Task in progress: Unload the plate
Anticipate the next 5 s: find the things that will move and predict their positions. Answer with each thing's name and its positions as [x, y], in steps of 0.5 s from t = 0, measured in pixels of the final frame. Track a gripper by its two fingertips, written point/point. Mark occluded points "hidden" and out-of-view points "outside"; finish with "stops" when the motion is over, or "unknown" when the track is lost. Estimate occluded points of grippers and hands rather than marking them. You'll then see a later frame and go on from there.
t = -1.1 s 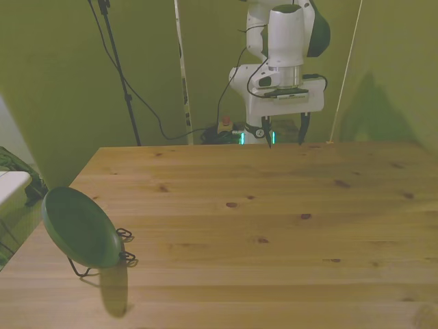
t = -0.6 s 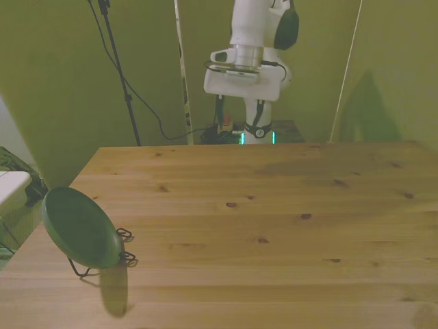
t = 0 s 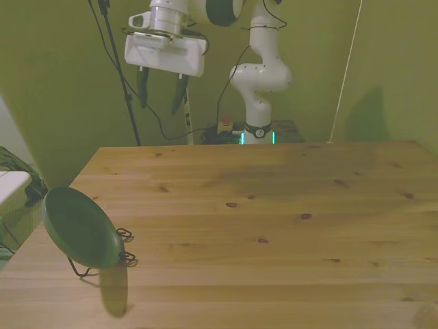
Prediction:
green plate: [83, 228] [83, 228] [83, 228] [83, 228] [83, 228] [82, 228] [80, 230] [78, 233] [87, 231] [138, 215] [190, 199]
gripper: [142, 106]/[169, 113] [108, 115]/[137, 124] [66, 137]/[93, 149] [57, 163]/[84, 176] [51, 182]/[77, 196] [51, 191]/[79, 205] [51, 191]/[79, 205] [58, 196]/[74, 204] [63, 200]/[67, 202] [61, 193]/[61, 193] [108, 148]/[108, 148]

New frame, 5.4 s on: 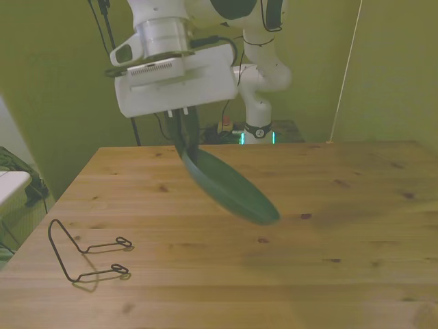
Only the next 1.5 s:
green plate: [231, 186] [261, 202] [260, 215] [253, 224]
gripper: [194, 162]/[194, 162] [231, 184]/[231, 184] [223, 208]/[223, 208] [217, 213]/[217, 213]

